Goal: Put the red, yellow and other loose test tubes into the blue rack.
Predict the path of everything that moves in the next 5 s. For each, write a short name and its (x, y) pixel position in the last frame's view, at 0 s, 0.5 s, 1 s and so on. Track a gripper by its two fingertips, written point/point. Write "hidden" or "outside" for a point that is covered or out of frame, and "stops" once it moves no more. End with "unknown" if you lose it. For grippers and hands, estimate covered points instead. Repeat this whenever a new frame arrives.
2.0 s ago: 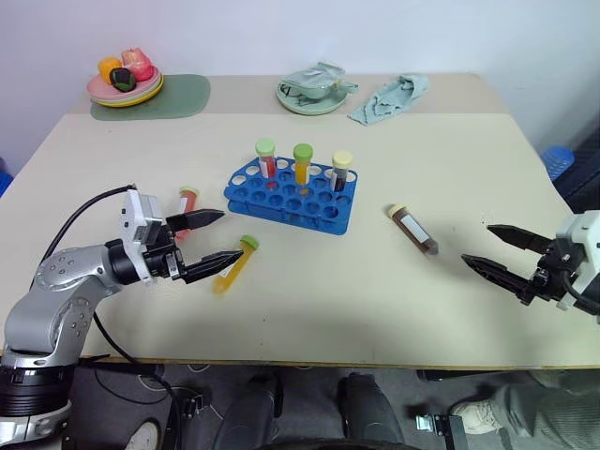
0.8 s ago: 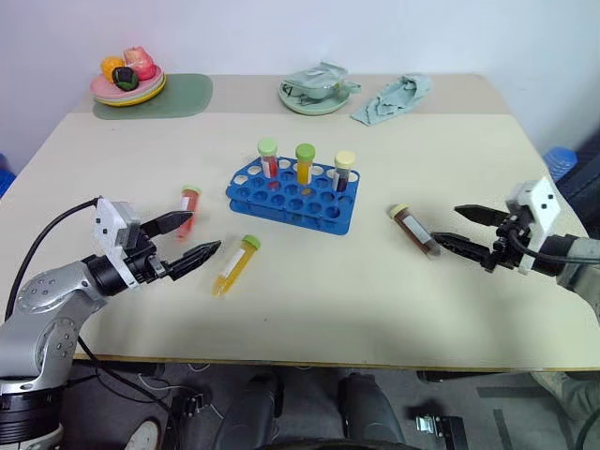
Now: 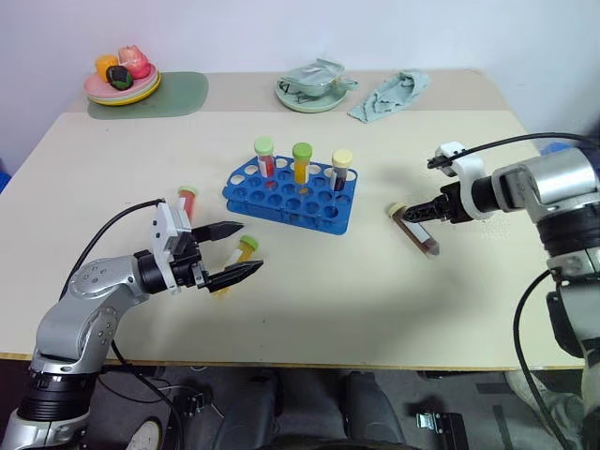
brown test tube with cream cap: (413, 230) (412, 229) (409, 228) (407, 228) (394, 218) (360, 151) (338, 173) (329, 184) (323, 185) (321, 192) (316, 196)
yellow test tube with green cap: (234, 265) (233, 266) (232, 266) (232, 266) (233, 265) (233, 265) (227, 267) (226, 268) stops
red test tube with light green cap: (184, 213) (182, 213) (182, 213) (181, 214) (183, 213) (183, 213) (174, 216) (172, 217) stops
left gripper: (244, 225)/(263, 262) (249, 226)/(269, 263) (252, 227)/(272, 264) (254, 229)/(275, 265) (254, 228)/(275, 265) (242, 227)/(262, 261) (220, 217)/(244, 244) (214, 218)/(239, 245) (213, 220)/(238, 249) (226, 230)/(244, 269) (229, 233)/(246, 273)
right gripper: (406, 211)/(402, 217) (399, 209)/(394, 217) (396, 212)/(390, 220) (394, 215)/(385, 223) (382, 203)/(372, 211) (360, 125)/(348, 134) (351, 152)/(328, 159) (344, 166)/(319, 172) (338, 170)/(312, 175) (334, 177)/(310, 181) (332, 169)/(304, 186)

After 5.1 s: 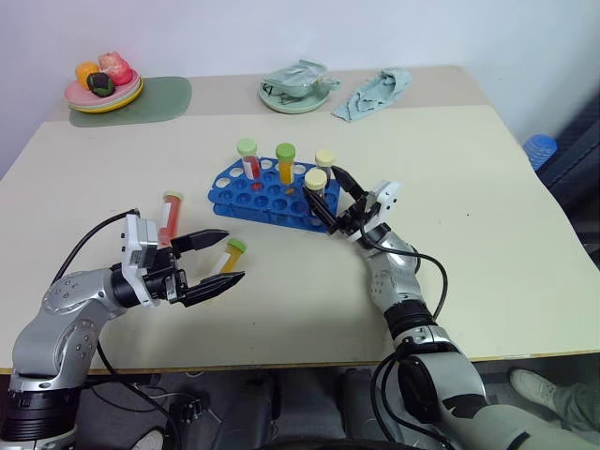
brown test tube with cream cap: (315, 197) (320, 200) (327, 202) (332, 203) stops
yellow test tube with green cap: (222, 269) (223, 268) (228, 267) (232, 266) (233, 265) (227, 262) (222, 260) (226, 260) (241, 265) (247, 268) (248, 269)
red test tube with light green cap: (169, 218) (171, 218) (178, 215) (183, 213) (186, 213) hidden hidden hidden (186, 212) stops
left gripper: (230, 233)/(246, 273) (230, 224)/(253, 256) (222, 222)/(254, 246) (206, 228)/(241, 248) (200, 229)/(234, 248) (207, 233)/(233, 250) (213, 238)/(231, 251) (217, 242)/(229, 255) (223, 248)/(231, 265) (231, 243)/(250, 260) (237, 242)/(262, 256)
right gripper: (332, 167)/(303, 187) (348, 176)/(320, 204) (369, 201)/(345, 235) (380, 227)/(366, 270) (387, 253)/(386, 306) (384, 256)/(383, 309) (382, 259)/(380, 312) (378, 259)/(377, 312) (373, 255)/(373, 308) (371, 256)/(370, 309) (369, 256)/(367, 310)

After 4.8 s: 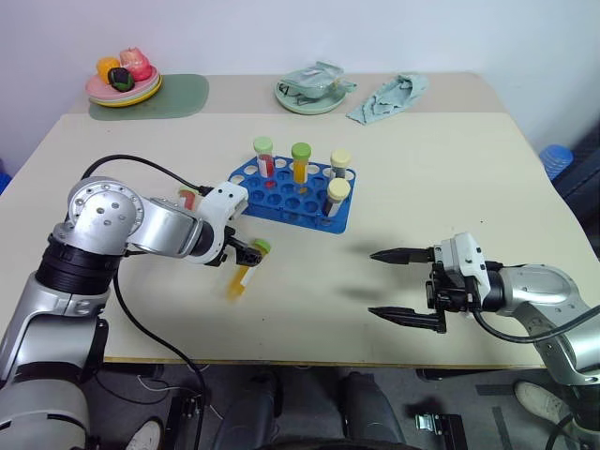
yellow test tube with green cap: (248, 269) (247, 268) (241, 267) (251, 217) (261, 166) (288, 166) (304, 174) (307, 176) (307, 180) (304, 183) (301, 185)
left gripper: (234, 239)/(262, 257) (242, 246)/(263, 256) (243, 248)/(257, 254) (249, 195)/(266, 203) (255, 142)/(276, 153) (281, 146)/(300, 157) (296, 156)/(315, 164) (299, 159)/(318, 167) (299, 164)/(318, 172) (295, 167)/(315, 174) (293, 169)/(312, 177)
right gripper: (369, 256)/(367, 309) (369, 257)/(367, 310) (370, 260)/(367, 312) (376, 246)/(367, 296) (381, 232)/(367, 279) (394, 228)/(374, 271) (412, 223)/(384, 262) stops

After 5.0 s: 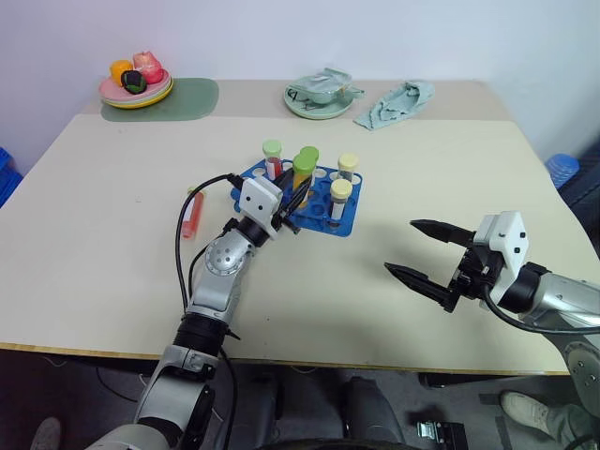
yellow test tube with green cap: (301, 185) (301, 184) (305, 196) (303, 200) (301, 200) (296, 199) (295, 198) (296, 198) (294, 196) (298, 196) (303, 196)
red test tube with light green cap: (192, 214) (194, 215) (195, 214) (194, 214) (192, 214) (186, 215) (183, 214) (180, 213) (195, 189) (216, 142) (255, 167)
left gripper: (293, 169)/(312, 177) (293, 167)/(311, 176) (296, 185)/(314, 193) (293, 180)/(323, 200) (201, 180)/(242, 188) (166, 193)/(197, 201) (173, 198)/(200, 206) (178, 199)/(197, 202) (190, 172)/(206, 176) (204, 122)/(229, 120) (245, 146)/(269, 149)
right gripper: (410, 222)/(383, 263) (409, 221)/(383, 262) (409, 222)/(383, 262) (410, 221)/(383, 262) (398, 220)/(378, 267) (378, 217)/(362, 266) (377, 217)/(361, 266) (380, 214)/(362, 262) (379, 209)/(360, 257) (385, 207)/(367, 255) (391, 208)/(374, 254)

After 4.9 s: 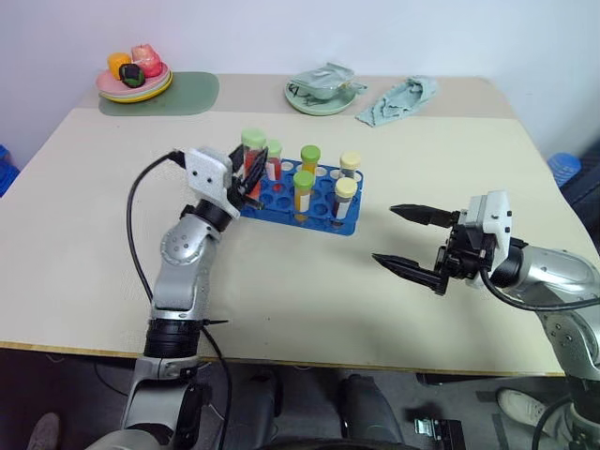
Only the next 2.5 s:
red test tube with light green cap: (253, 166) (263, 170) (270, 173) (267, 183) (264, 191) (265, 191)
left gripper: (243, 145)/(267, 148) (253, 149)/(277, 152) (262, 154)/(284, 158) (258, 152)/(290, 167) (237, 172)/(275, 193) (203, 214)/(238, 236)
right gripper: (389, 208)/(372, 254) (400, 208)/(379, 253) (407, 207)/(385, 253) (405, 207)/(383, 254) (403, 213)/(383, 258) (412, 226)/(392, 265)

